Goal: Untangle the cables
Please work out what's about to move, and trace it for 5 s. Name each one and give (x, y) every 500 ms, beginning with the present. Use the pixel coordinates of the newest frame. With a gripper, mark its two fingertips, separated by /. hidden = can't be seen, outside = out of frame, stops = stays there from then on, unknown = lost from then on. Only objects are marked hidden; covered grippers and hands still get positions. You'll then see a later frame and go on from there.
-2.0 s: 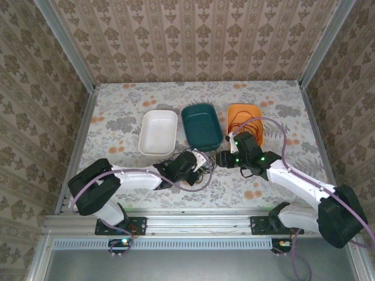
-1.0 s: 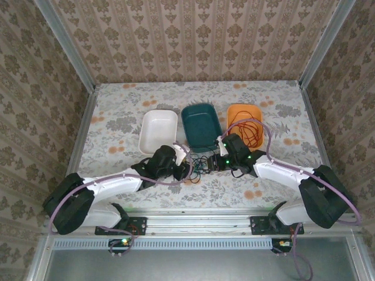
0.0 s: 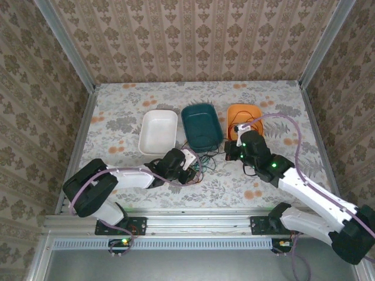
green cable: (205, 163) (212, 159) (244, 162) (267, 165) (248, 173) (248, 173) (248, 173) (248, 172) (248, 172) (247, 171) (241, 168)
black cable: (205, 159) (220, 147) (245, 147) (260, 150) (229, 170) (229, 172) (231, 173) (234, 172) (237, 170) (236, 167) (237, 154)
black cable: (198, 166) (203, 157) (235, 161) (255, 167) (226, 174) (226, 175) (229, 176) (231, 176) (234, 175) (232, 174) (224, 168)
robot's left gripper: (191, 169)/(194, 172) (195, 166)/(197, 168) (191, 171)/(194, 173) (191, 161)/(200, 169) (188, 149)/(198, 159) (187, 160)/(196, 168) (188, 164)/(196, 172) (197, 165)/(205, 174) (213, 162)/(220, 172) (214, 170)/(217, 176) (214, 172)/(214, 172)
robot's right gripper: (226, 143)/(226, 143) (261, 126)/(262, 126) (300, 116)/(300, 116) (261, 113)/(261, 113) (207, 149)/(210, 149) (205, 163)/(212, 160) (204, 178)/(210, 176) (215, 161)/(223, 158) (231, 155)/(239, 156) (235, 153)/(235, 153) (248, 131)/(249, 131)

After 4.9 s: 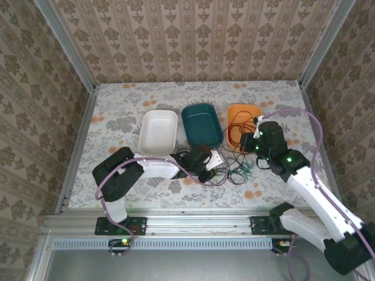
green cable: (241, 169) (241, 166) (238, 166) (235, 166) stops
black cable: (236, 155) (243, 149) (235, 156) (228, 163) stops
black cable: (226, 169) (218, 166) (221, 170) (223, 174) stops
robot's left gripper: (214, 172)/(215, 173) (209, 172)/(210, 172) (205, 171)/(208, 174) (205, 170)/(209, 176) (200, 169)/(206, 176) stops
robot's right gripper: (242, 136)/(243, 136) (276, 116)/(276, 116) (307, 95)/(308, 95) (268, 119)/(272, 121) (225, 171)/(233, 170) (222, 176)/(222, 176) (216, 176)/(223, 175) (219, 181)/(222, 181) (222, 182)/(228, 181) (223, 182)/(229, 181) (230, 169)/(230, 169)

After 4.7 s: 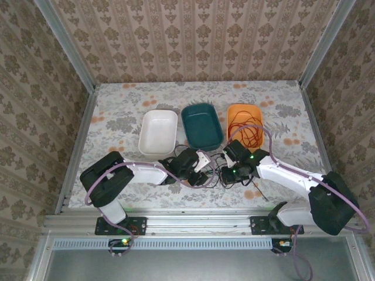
black cable: (225, 166) (227, 162) (239, 149) (258, 140) (277, 136) (273, 142) (245, 157) (233, 163) stops
black cable: (224, 175) (220, 176) (218, 175) (216, 175) (214, 175) (213, 174) (213, 173) (213, 173) (215, 173) (217, 173) (218, 173)
robot's left gripper: (199, 169)/(205, 176) (199, 168)/(206, 176) (199, 167)/(207, 177) (199, 167)/(207, 177) (199, 165)/(208, 175) (199, 167)/(199, 167) (195, 160)/(195, 160) (194, 159)/(194, 159) (195, 160)/(195, 160) (196, 160)/(196, 160) (189, 152)/(201, 164)
robot's right gripper: (225, 180)/(226, 180) (238, 149)/(239, 149) (277, 118)/(277, 118) (310, 102)/(311, 102) (368, 97)/(369, 98) (374, 97)/outside (266, 118)/(266, 117) (230, 163)/(239, 160) (215, 163)/(225, 160) (209, 162)/(216, 160) (214, 156)/(214, 156)

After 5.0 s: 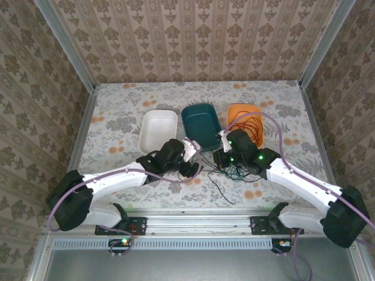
green cable: (236, 172) (235, 172) (236, 170) (237, 169) (236, 168) (227, 167) (207, 165) (197, 164) stops
black cable: (233, 166) (235, 164) (235, 152) (234, 140) (236, 139) (245, 134) (262, 139) (306, 138) (273, 125) (217, 104) (204, 121)
black cable: (218, 173) (231, 174) (237, 169) (241, 163) (241, 162) (236, 162) (218, 165) (212, 166) (213, 166) stops
robot's left gripper: (189, 152)/(201, 164) (204, 154)/(213, 167) (212, 155)/(219, 169) (211, 153)/(220, 170) (226, 157)/(230, 164) (213, 158)/(213, 158) (193, 154)/(193, 155) (182, 150)/(182, 150) stops
robot's right gripper: (214, 156)/(215, 156) (217, 146)/(217, 146) (219, 139)/(220, 139) (229, 129)/(229, 129) (229, 129)/(229, 129) (255, 128)/(256, 129) (284, 140)/(284, 140) (316, 149)/(316, 149) (280, 121)/(280, 121) (222, 93)/(223, 93) (205, 121)/(206, 121)

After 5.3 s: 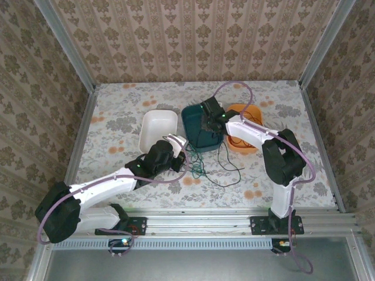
green cable: (197, 163) (196, 163) (196, 162) (199, 159) (200, 160) (199, 163) (201, 165) (202, 167) (201, 168) (201, 168) (214, 163)
robot's left gripper: (184, 151)/(184, 151) (183, 149)/(183, 149) (183, 149)/(183, 149) (181, 148)/(181, 148) (180, 147)/(181, 147) (180, 152)/(180, 153) (194, 162)/(194, 162) (193, 161)/(194, 162) (196, 161)/(196, 162) (196, 162)/(196, 162) (189, 155)/(190, 155)
robot's right gripper: (205, 124)/(213, 125) (210, 146)/(218, 146) (200, 164)/(204, 163) (216, 153)/(216, 153) (249, 144)/(250, 144) (240, 145)/(246, 146) (199, 149)/(207, 147) (198, 153)/(205, 150) (198, 165)/(204, 161) (199, 165)/(201, 164) (224, 142)/(224, 142)

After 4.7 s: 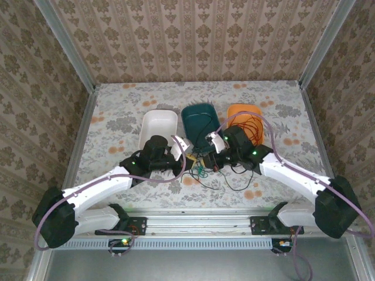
green cable: (201, 167) (222, 160) (229, 161) (227, 164) (218, 170) stops
black cable: (220, 172) (217, 155) (223, 150) (220, 152) (214, 155) (214, 159) (215, 163) (214, 166) (221, 165) (221, 164) (216, 158)
robot's left gripper: (195, 160)/(195, 160) (187, 154)/(188, 155) (181, 153)/(181, 153) (163, 142)/(163, 142) (161, 141)/(162, 141) (184, 148)/(184, 148) (194, 150)/(194, 151) (195, 151)/(195, 151) (196, 152)/(196, 153) (192, 152)/(192, 152) (181, 147)/(191, 155)
robot's right gripper: (202, 162)/(203, 161) (240, 136)/(241, 136) (274, 139)/(274, 140) (298, 156)/(298, 156) (305, 162)/(306, 163) (272, 151)/(284, 159) (222, 151)/(232, 152) (209, 150)/(220, 148) (207, 139)/(217, 138) (211, 127)/(211, 127) (224, 90)/(225, 90)

